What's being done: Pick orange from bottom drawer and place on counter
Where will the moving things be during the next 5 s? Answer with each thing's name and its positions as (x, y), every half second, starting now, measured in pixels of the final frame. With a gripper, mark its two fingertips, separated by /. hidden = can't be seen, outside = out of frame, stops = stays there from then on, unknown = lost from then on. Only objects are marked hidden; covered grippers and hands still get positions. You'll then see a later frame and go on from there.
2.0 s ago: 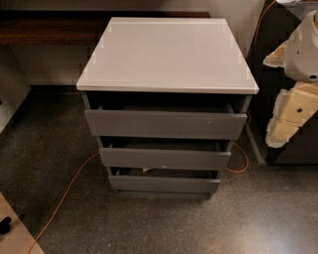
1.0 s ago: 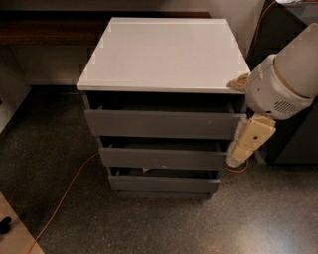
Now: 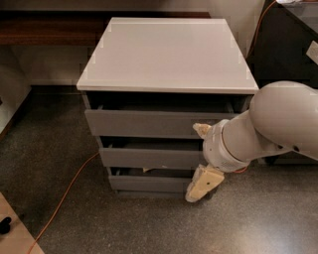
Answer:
robot gripper: (194, 126)/(189, 199) (192, 124)/(187, 198) (186, 123)/(182, 195) (179, 123)/(176, 192) (171, 124)/(170, 190) (166, 129)/(166, 188) (161, 134)/(162, 187) (156, 137)/(160, 189) (157, 139)/(160, 190) (161, 150)/(166, 200) (165, 159)/(171, 208)

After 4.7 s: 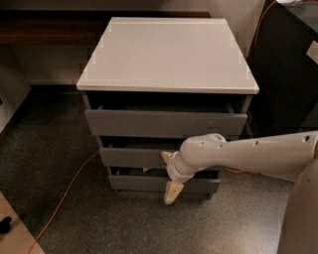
robot gripper: (162, 153)/(167, 203) (166, 162)/(173, 211) (169, 172)/(178, 218) (173, 175)/(181, 221) (173, 176)/(180, 221) (172, 177)/(179, 221) (172, 180)/(177, 221) (172, 180)/(176, 221) (172, 180)/(175, 219) (172, 177)/(174, 216) (170, 173)/(171, 210)

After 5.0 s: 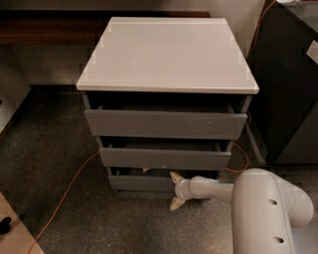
orange: hidden hidden hidden hidden hidden (195, 171) (195, 173) (196, 175) (196, 177) stops
grey drawer: (164, 176) (164, 176) (164, 176) (164, 177) (164, 179) (164, 180) (164, 182) (164, 184) (163, 186) stops
robot gripper: (170, 173)/(171, 210) (169, 172)/(169, 204) (169, 174)/(168, 195) (169, 177)/(168, 190) (169, 181)/(168, 191) (169, 184)/(168, 193) (169, 188)/(168, 196) (169, 190)/(168, 198) (168, 192)/(167, 201) (166, 195)/(166, 203) (166, 196)/(165, 203)

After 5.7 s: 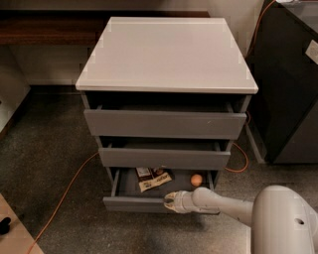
orange: (196, 180) (196, 181) (197, 182) (197, 183) (197, 183) (197, 183) (197, 183) hidden hidden (197, 185) (198, 191)
grey drawer: (163, 188) (163, 189) (163, 189) (163, 190) (163, 190) (163, 190) (163, 190) (163, 190) (163, 190) (163, 192) (163, 196)
robot gripper: (165, 197)/(164, 204) (165, 201)/(165, 207) (165, 205)/(165, 209) (166, 203)/(164, 212) (167, 196)/(165, 208) (167, 192)/(167, 198) (168, 190)/(168, 192) (170, 191)/(170, 194) (172, 193)/(172, 196) (174, 198)/(174, 201) (175, 205)/(175, 209)

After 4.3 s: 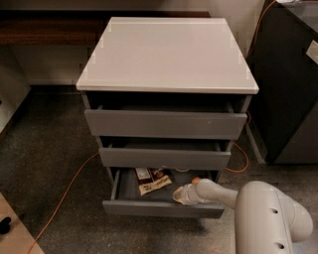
orange: (197, 183) (198, 189) (198, 195) (199, 200) (199, 205) (200, 207) (200, 208) (200, 208) hidden hidden hidden
grey drawer: (163, 190) (163, 195) (163, 199) (163, 203) (163, 206) stops
robot gripper: (173, 195)/(173, 198) (175, 203)/(175, 206) (174, 209)/(174, 213) (173, 215)/(173, 219) (171, 221)/(171, 225) (169, 226)/(169, 230) (169, 227)/(169, 231) (170, 223)/(170, 227) (175, 209)/(176, 212) (181, 206)/(182, 210) (189, 200)/(186, 214)

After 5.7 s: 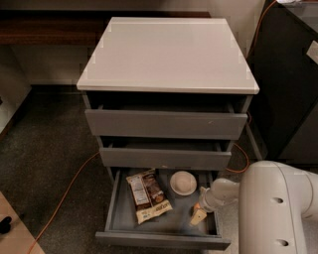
orange: (200, 208) (200, 208) (200, 208) (200, 208) (200, 208) (199, 207) (197, 205) (192, 203) (182, 199) (174, 199) (166, 199)
robot gripper: (201, 188)/(191, 225) (203, 189)/(196, 225) (204, 188)/(199, 224) (203, 187)/(201, 224) (204, 189)/(203, 225) (202, 195)/(200, 218) (199, 196)/(198, 214) (193, 194)/(192, 212) (181, 191)/(181, 208) (174, 191)/(173, 210) (166, 191)/(165, 212)

